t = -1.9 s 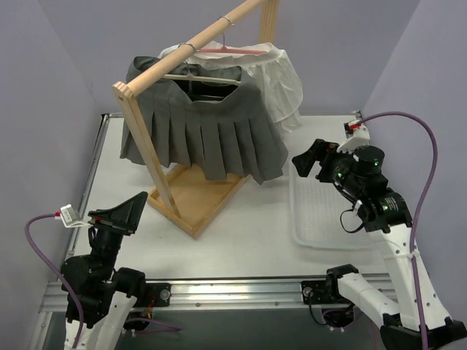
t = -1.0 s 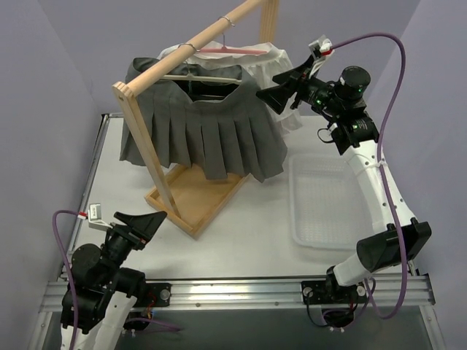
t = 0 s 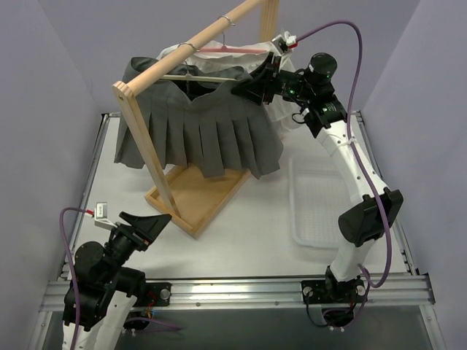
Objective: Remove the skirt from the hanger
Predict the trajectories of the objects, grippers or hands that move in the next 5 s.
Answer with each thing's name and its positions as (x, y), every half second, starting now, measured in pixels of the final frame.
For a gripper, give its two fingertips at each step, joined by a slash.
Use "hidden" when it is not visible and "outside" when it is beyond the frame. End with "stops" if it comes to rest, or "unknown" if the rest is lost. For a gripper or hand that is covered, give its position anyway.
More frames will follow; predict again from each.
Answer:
grey pleated skirt: (199, 119) (188, 126) (180, 128) (204, 141) (216, 151) (232, 163) (250, 180) (263, 198) (270, 207) (263, 203) (260, 201)
cream hanger: (188, 79) (178, 83) (161, 85) (177, 100) (195, 110) (209, 121) (227, 135) (240, 148) (244, 155) (241, 149) (239, 146)
white ruffled skirt: (223, 91) (222, 91) (223, 91) (227, 90) (225, 88) (229, 87) stops
robot's left gripper: (163, 222)/(170, 214) (165, 223)/(172, 216) (168, 225)/(173, 219) (158, 204)/(170, 203) (153, 171)/(168, 175) (154, 121)/(169, 129) (210, 88)/(227, 102) (235, 121)/(260, 134) (222, 124)/(245, 131) (223, 130)/(246, 136) (234, 133)/(253, 138)
robot's right gripper: (231, 89)/(232, 85) (223, 90)/(223, 90) (202, 86)/(202, 86) (208, 100)/(209, 100) (230, 118)/(231, 117) (243, 126)/(244, 126) (256, 138)/(257, 138) (282, 157)/(283, 156) (285, 167)/(286, 167) (285, 161)/(286, 161) (283, 159)/(284, 159)

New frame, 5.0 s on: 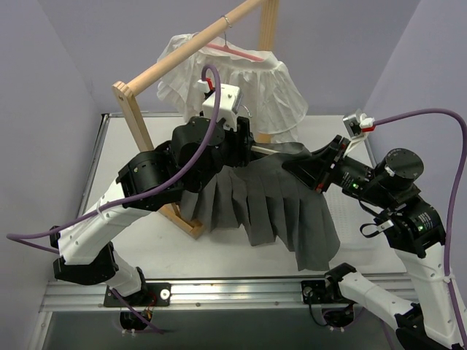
grey pleated skirt: (260, 201) (259, 200) (260, 201) (253, 190) (247, 186) (246, 186) (246, 186) (272, 195) (276, 198) (289, 190) (298, 178)
cream hanger: (239, 146) (238, 145) (237, 147) (236, 144) (235, 142) (232, 141) (232, 140) (242, 136) (244, 137) (237, 146) (232, 155)
robot's left gripper: (234, 133)/(253, 138) (237, 133)/(249, 136) (242, 134)/(243, 135) (241, 130)/(241, 130) (238, 128)/(238, 128) (236, 126)/(236, 126) (231, 124)/(231, 124) (238, 115)/(238, 115) stops
robot's right gripper: (283, 159)/(284, 159) (283, 159)/(283, 158) (280, 162)/(284, 158) (281, 182)/(296, 162) (287, 196)/(302, 179) (290, 195)/(296, 189) (297, 191)/(297, 191) (331, 189)/(331, 189) (337, 192)/(337, 192) (332, 194)/(332, 194) (309, 177)/(309, 177)

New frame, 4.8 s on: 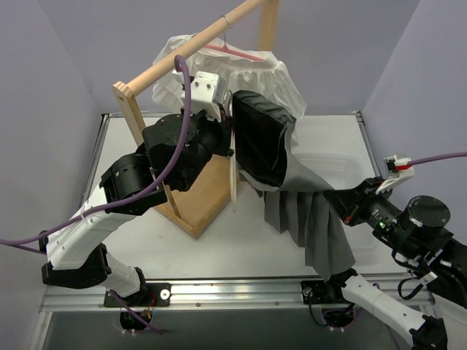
grey pleated skirt: (295, 184) (304, 168) (313, 152) (331, 146) (341, 150) (361, 163) (351, 192) (320, 195) (297, 179) (308, 181) (320, 183)
cream hanger: (233, 152) (230, 161) (227, 170) (231, 180) (237, 185) (240, 188) (243, 189) (244, 189) (243, 188) (242, 190) (241, 192)
white ruffled skirt: (229, 90) (229, 90) (229, 91) (227, 92) (223, 92) (221, 90) stops
robot's left gripper: (233, 117)/(233, 117) (244, 124)/(244, 124) (218, 126)/(218, 126) (236, 147)/(237, 147) (241, 153)/(241, 153) (243, 156)/(243, 156) (248, 158)/(248, 158) (249, 158)/(249, 158) (246, 158)/(246, 158) (240, 159)/(240, 159) (243, 160)/(243, 160)
robot's right gripper: (322, 187)/(322, 187) (290, 163)/(290, 163) (305, 112)/(305, 112) (365, 79)/(365, 79) (373, 83)/(373, 83) (417, 83)/(417, 83) (363, 129)/(363, 129) (356, 142)/(356, 142) (299, 89)/(299, 89) (351, 84)/(351, 84) (353, 116)/(353, 116)

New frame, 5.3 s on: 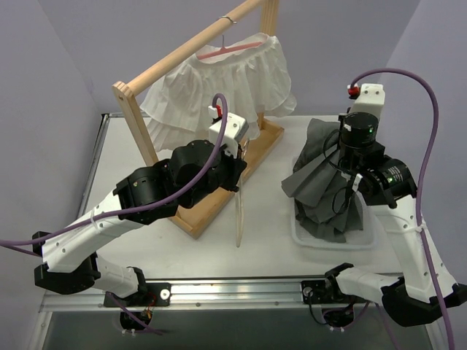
grey pleated skirt: (324, 182) (325, 192) (327, 198) stops
cream hanger: (240, 193) (245, 200) (242, 210) (214, 223) (202, 233) (194, 232) (202, 199) (215, 193) (232, 169) (220, 124) (185, 114)
robot's left gripper: (246, 162)/(246, 163) (251, 168)/(252, 168) (259, 181)/(259, 181) (228, 195)/(228, 195) (222, 206)/(222, 206) (216, 209)/(216, 209) (204, 182)/(221, 208) (169, 171)/(193, 190) (147, 170)/(176, 182) (145, 177)/(175, 187) (156, 190)/(185, 200)
robot's right gripper: (355, 126)/(355, 126) (352, 148)/(354, 148) (316, 151)/(348, 152) (270, 164)/(283, 153) (262, 181)/(263, 166) (249, 201)/(249, 200) (250, 197)/(250, 197) (259, 189)/(259, 189) (271, 170)/(271, 170) (257, 129)/(257, 129) (218, 112)/(218, 112)

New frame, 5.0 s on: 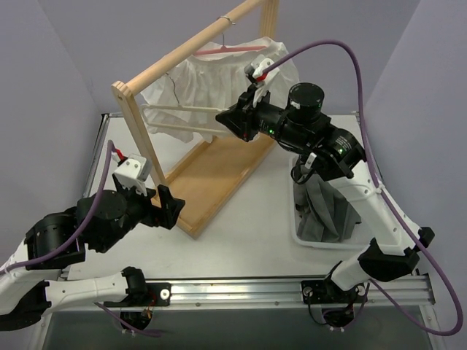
cream hanger: (182, 114) (187, 116) (183, 109) (162, 113) (147, 108) (145, 109) (148, 111) (161, 115) (152, 115) (157, 115) (153, 114)
white ruffled skirt: (220, 91) (221, 92) (221, 92) (223, 93) (223, 93) (224, 93) (224, 93) (217, 91) (217, 87) (208, 93) (177, 96)
pink hanger: (223, 48) (223, 48) (223, 48) (223, 48) (224, 48) (224, 48) (224, 48) (221, 47) (219, 44) (205, 53) (175, 49)
robot's left gripper: (157, 190)/(185, 201) (163, 194)/(191, 205) (167, 194)/(195, 205) (166, 196)/(193, 207) (174, 196)/(202, 207) (192, 203)/(217, 216) (199, 210)/(222, 225) (200, 209)/(223, 224) (202, 210)/(224, 225) (204, 213)/(226, 227) (204, 213)/(226, 228)
robot's right gripper: (217, 113)/(217, 113) (222, 117)/(222, 117) (224, 109)/(224, 109) (199, 115)/(199, 115) (203, 113)/(233, 93) (264, 64)/(295, 55) (264, 59)/(289, 39) (253, 72)/(267, 56) (252, 69)/(252, 69) (243, 77)/(243, 76) (215, 66)/(215, 65)

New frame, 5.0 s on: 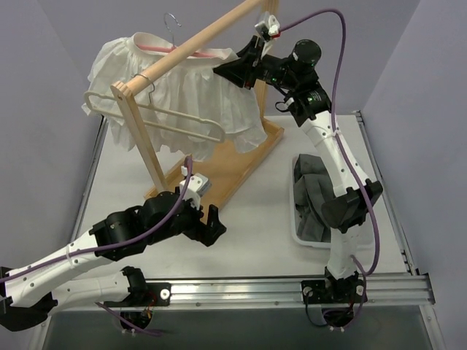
cream hanger: (153, 114) (154, 114) (154, 115) (154, 115) (154, 115) (154, 115) (152, 116) (151, 117) (143, 120) stops
white ruffled skirt: (176, 96) (202, 114) (267, 153) (273, 176) (278, 198) (282, 206) (279, 205) (281, 205) (272, 205) stops
pink hanger: (174, 47) (188, 73) (256, 109) (263, 129) (269, 148) (271, 155) (267, 154) (266, 154) (261, 157) stops
robot's left gripper: (204, 213)/(226, 228) (212, 215)/(230, 230) (238, 198)/(256, 214) (258, 139)/(281, 151) (260, 135)/(282, 144) (262, 138)/(280, 146) (270, 142)/(277, 145) (273, 143)/(274, 143) (267, 144)/(267, 144) stops
robot's right gripper: (215, 66)/(215, 65) (218, 88)/(219, 87) (281, 129)/(282, 128) (303, 168)/(304, 167) (302, 177)/(303, 176) (301, 177)/(301, 176) (300, 178)/(301, 177) (298, 181)/(304, 175) (298, 198)/(319, 176) (303, 207)/(323, 186) (304, 183)/(325, 164)

